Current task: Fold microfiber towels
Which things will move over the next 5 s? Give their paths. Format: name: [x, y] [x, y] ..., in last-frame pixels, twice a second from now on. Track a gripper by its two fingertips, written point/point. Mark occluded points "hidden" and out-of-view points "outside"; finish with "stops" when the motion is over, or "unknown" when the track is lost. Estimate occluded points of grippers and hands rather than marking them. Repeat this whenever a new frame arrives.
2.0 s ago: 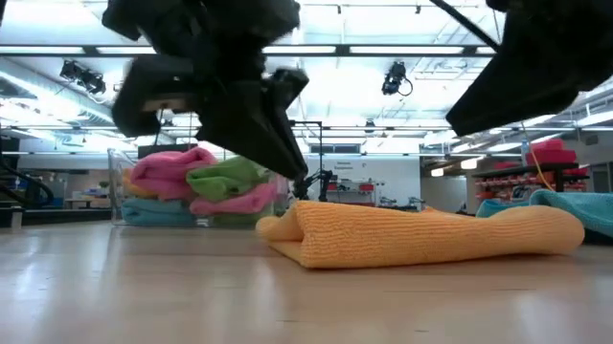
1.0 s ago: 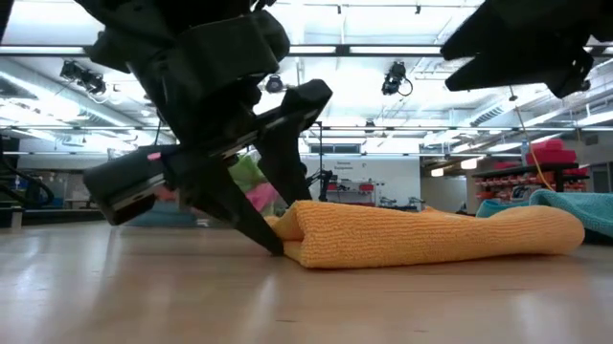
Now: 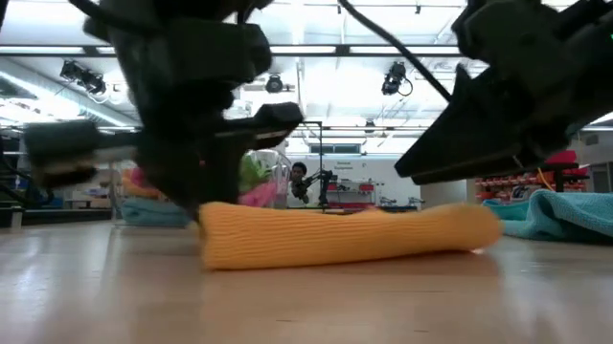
orange microfiber towel: [340, 236] [296, 219] [253, 202] [244, 201] [263, 204] [295, 199] [313, 207] [330, 215] [337, 218] stops
robot's left gripper: [224, 254]/[220, 255] [128, 226]/[117, 226] [161, 173]/[152, 172] [166, 171]/[158, 171] [210, 169]/[201, 168] [264, 151]/[256, 151] [314, 139]/[309, 140] [345, 178]/[338, 182] [340, 145]/[315, 154] [312, 172]/[289, 176] [318, 205]/[305, 210]
robot's right gripper: [394, 173]/[410, 179] [347, 182]/[365, 185] [357, 195]/[373, 195] [360, 251]/[379, 244] [368, 256]/[385, 249] [368, 257]/[385, 249] [367, 257]/[384, 248] [366, 256]/[382, 248] [365, 256]/[382, 248] [365, 256]/[382, 248] [404, 211]/[412, 205]

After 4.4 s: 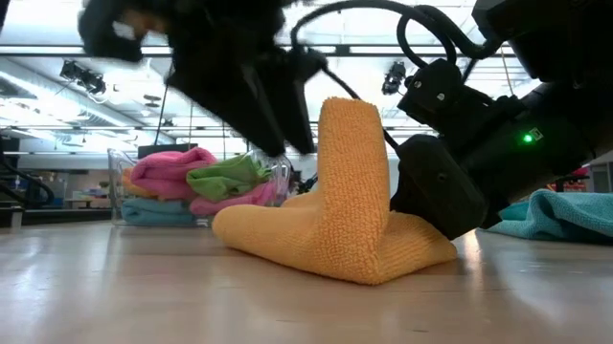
orange microfiber towel: [337, 219] [338, 220] [338, 221] [338, 223] [342, 229] [344, 237] [346, 236] [352, 231] stops
robot's left gripper: [309, 150]/[282, 152] [320, 204]/[306, 210] [318, 205]/[307, 209] [326, 201]/[316, 206] [313, 208]/[305, 212] [310, 210]/[302, 213] [298, 196]/[289, 199] [275, 172]/[246, 176] [299, 192]/[244, 237] [300, 211]/[256, 253] [285, 220]/[250, 254]
robot's right gripper: [365, 256]/[382, 248] [386, 233]/[397, 224] [453, 56]/[442, 86] [305, 42]/[323, 62] [338, 175]/[351, 164] [413, 237]/[414, 217] [417, 214]/[413, 202] [492, 44]/[469, 70] [498, 13]/[482, 42] [452, 20]/[445, 47] [399, 172]/[360, 140]

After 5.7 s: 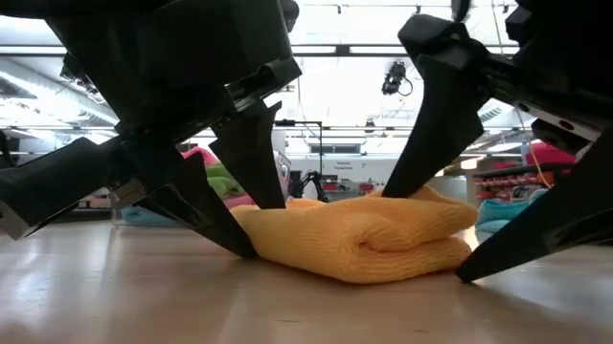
orange microfiber towel: [352, 236] [342, 237] [333, 196] [330, 173] [329, 157] [306, 139] [252, 115] [235, 71] [203, 85] [185, 107] [178, 131]
robot's left gripper: [279, 221]/[249, 254] [275, 215]/[246, 246] [290, 154]/[267, 176] [287, 156]/[260, 184] [308, 173]/[296, 206] [308, 193]/[304, 203] [253, 122]/[249, 122] [236, 72]/[235, 70] [212, 82]/[213, 80] [190, 115]/[192, 113] [179, 138]/[183, 134]
robot's right gripper: [445, 277]/[380, 204] [409, 268]/[387, 242] [378, 205]/[376, 203] [368, 156]/[367, 156] [361, 117]/[359, 119] [355, 112]/[351, 120] [395, 49]/[384, 75] [375, 57]/[373, 74] [371, 52]/[371, 71] [362, 38]/[362, 61] [361, 37]/[361, 60]

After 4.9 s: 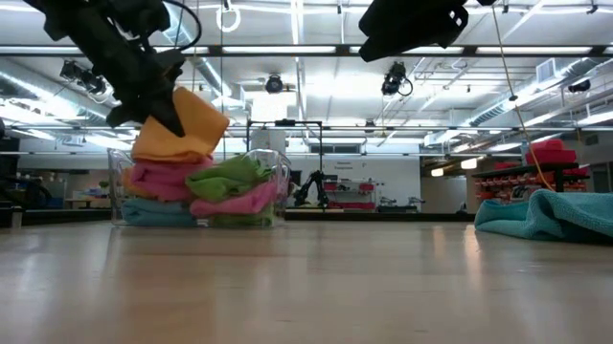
orange microfiber towel: [178, 129] [178, 139] [173, 141] [173, 143] [173, 145] [172, 148] [169, 152] [164, 158] [160, 158] stops
robot's left gripper: [180, 138]/[183, 135] [176, 150]/[184, 146] [150, 143]/[160, 140] [159, 150]/[165, 150] [160, 130]/[166, 127] [179, 111]/[180, 106] [194, 147]/[203, 147] [208, 135]/[216, 130] [184, 169]/[193, 173] [210, 122]/[216, 121] [220, 109]/[218, 99]
robot's right gripper: [361, 37]/[361, 60] [359, 33]/[360, 58] [358, 34]/[359, 58] [354, 42]/[357, 64] [354, 39]/[357, 62] [354, 39]/[356, 62] [358, 33]/[360, 58] [357, 30]/[359, 57] [355, 28]/[358, 55] [366, 60]/[371, 77] [467, 179]/[470, 171]

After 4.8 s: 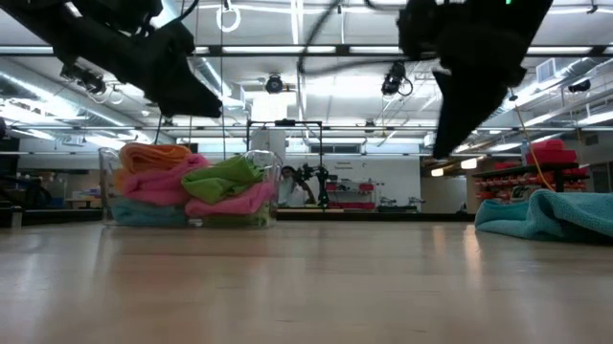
teal microfiber towel: [554, 216] [554, 216] [553, 216] [526, 212] [413, 194] [446, 203] [494, 223] [498, 230] stops
robot's left gripper: [220, 114]/[221, 105] [218, 105]/[214, 93] [212, 113]/[208, 102] [210, 102]/[201, 88] [197, 86]/[182, 68] [185, 79]/[165, 57] stops
robot's right gripper: [433, 158]/[439, 155] [494, 208]/[498, 197] [507, 216]/[508, 213] [472, 192]/[472, 192] [334, 81]/[334, 81] [586, 45]/[577, 56] outside outside [432, 60]/[419, 91] [409, 209]/[390, 204] [422, 262]/[410, 255]

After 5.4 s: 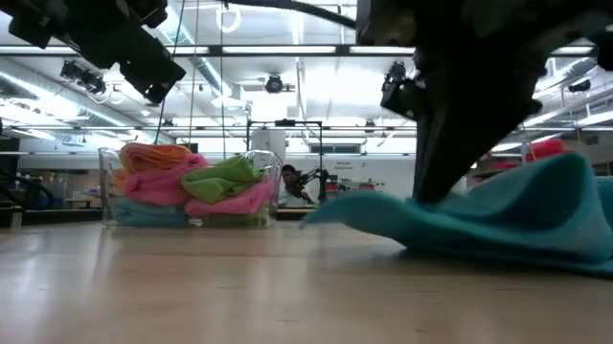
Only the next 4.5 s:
teal microfiber towel: [498, 220] [459, 195] [437, 194] [421, 197] [401, 186] [378, 159] [392, 155] [407, 174] [407, 193] [415, 219]
robot's left gripper: [183, 75]/[162, 52] [206, 86]/[177, 66] [245, 131]/[218, 116] [274, 148]/[258, 136] [245, 126]/[244, 125] [187, 65]/[186, 64] outside outside [199, 87]/[163, 76] [208, 125]/[178, 124]
robot's right gripper: [420, 203]/[419, 203] [375, 120]/[374, 120] [344, 98]/[344, 98] [333, 93]/[333, 94] [340, 72]/[340, 72] [365, 3]/[365, 4] outside outside outside [350, 68]/[353, 72]

